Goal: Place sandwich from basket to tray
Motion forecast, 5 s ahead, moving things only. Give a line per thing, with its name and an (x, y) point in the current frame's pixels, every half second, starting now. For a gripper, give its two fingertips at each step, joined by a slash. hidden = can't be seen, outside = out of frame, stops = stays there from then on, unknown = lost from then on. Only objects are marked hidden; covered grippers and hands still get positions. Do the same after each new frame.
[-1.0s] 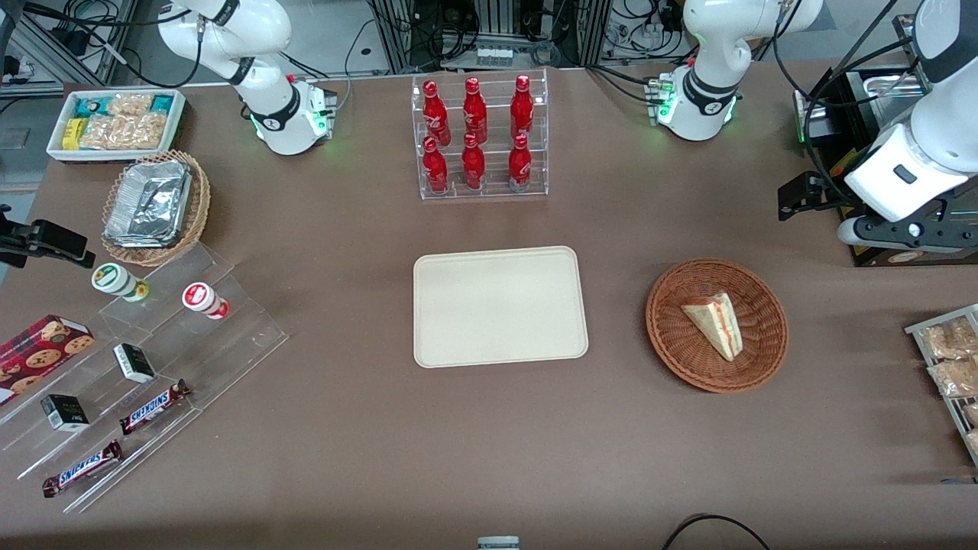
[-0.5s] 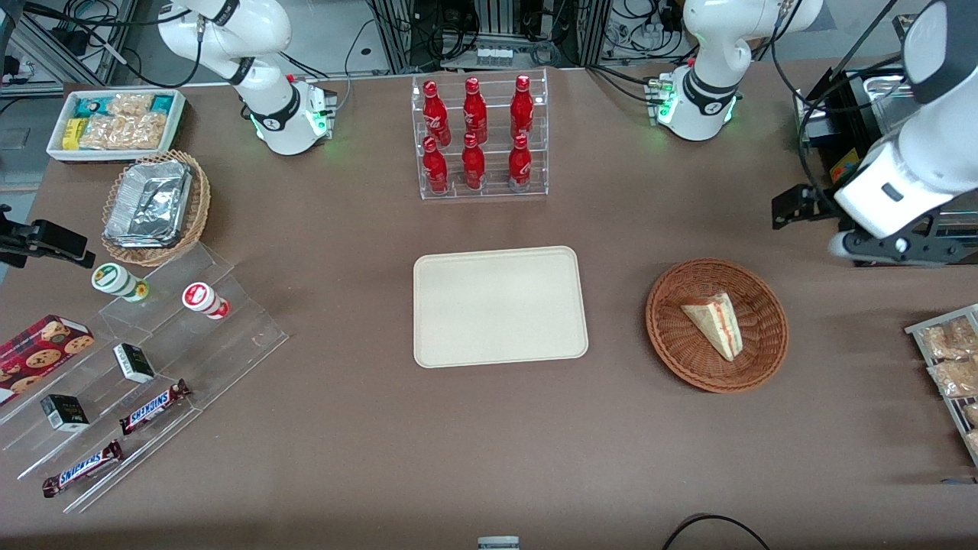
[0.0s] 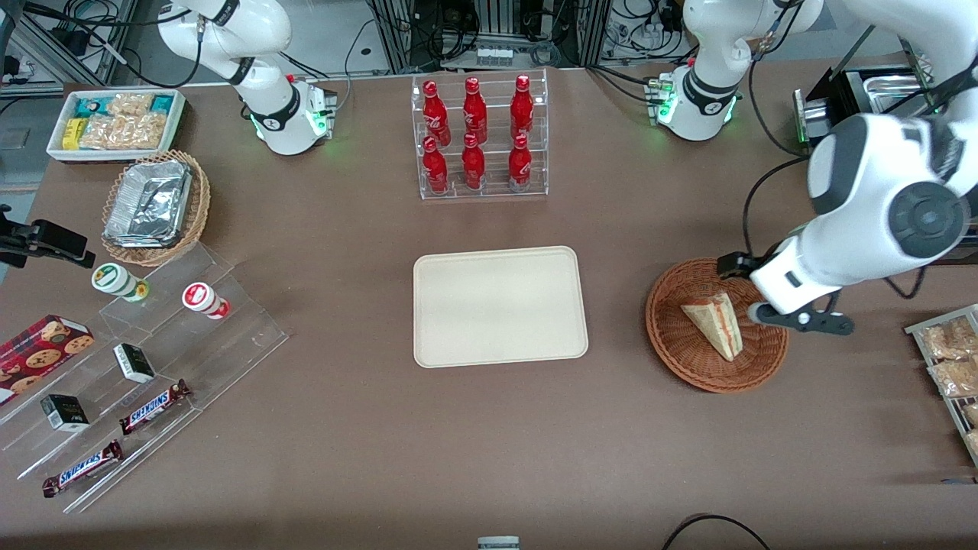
triangular sandwich: (715, 324) (715, 324) (715, 324) (715, 324) (715, 324) (715, 324) (715, 324) (716, 323) (717, 322) (690, 320) (619, 318)
gripper: (724, 276)/(777, 284) (708, 298)/(757, 305) (702, 311)/(747, 305) (713, 325)/(747, 302) (710, 323)/(741, 297) (705, 321)/(735, 295) (700, 319)/(729, 294) (707, 314)/(718, 304) (717, 306)/(722, 302) (689, 303)/(695, 300) (605, 297)/(612, 295)

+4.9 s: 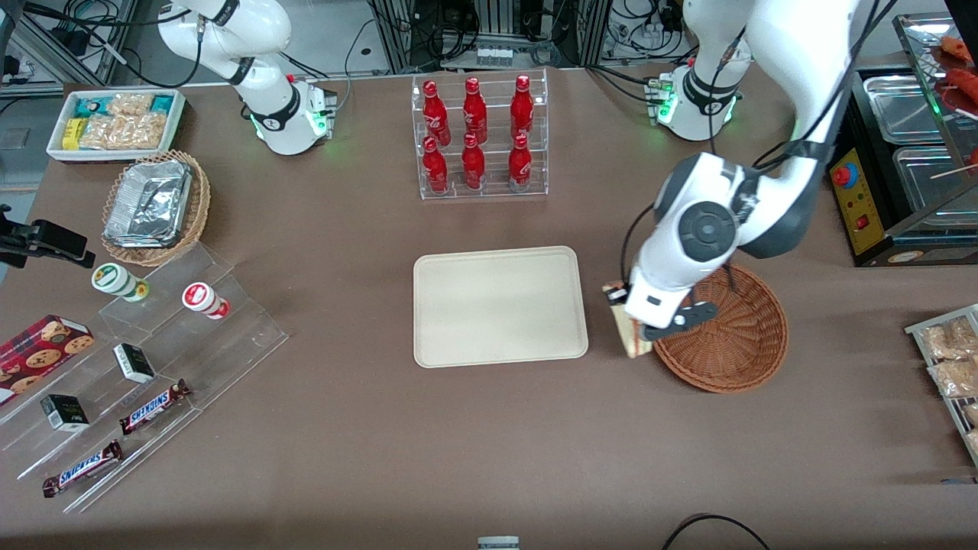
triangular sandwich: (633, 319) (569, 313) (516, 309) stops
gripper: (624, 299)/(631, 296) (547, 287)/(554, 285) (510, 290)/(516, 289) (503, 291)/(510, 289) (495, 296)/(516, 290) (479, 297)/(522, 285) (513, 305)/(560, 292) (618, 320)/(668, 307) (692, 278)/(746, 273) (770, 225)/(828, 227) (839, 206)/(901, 212)

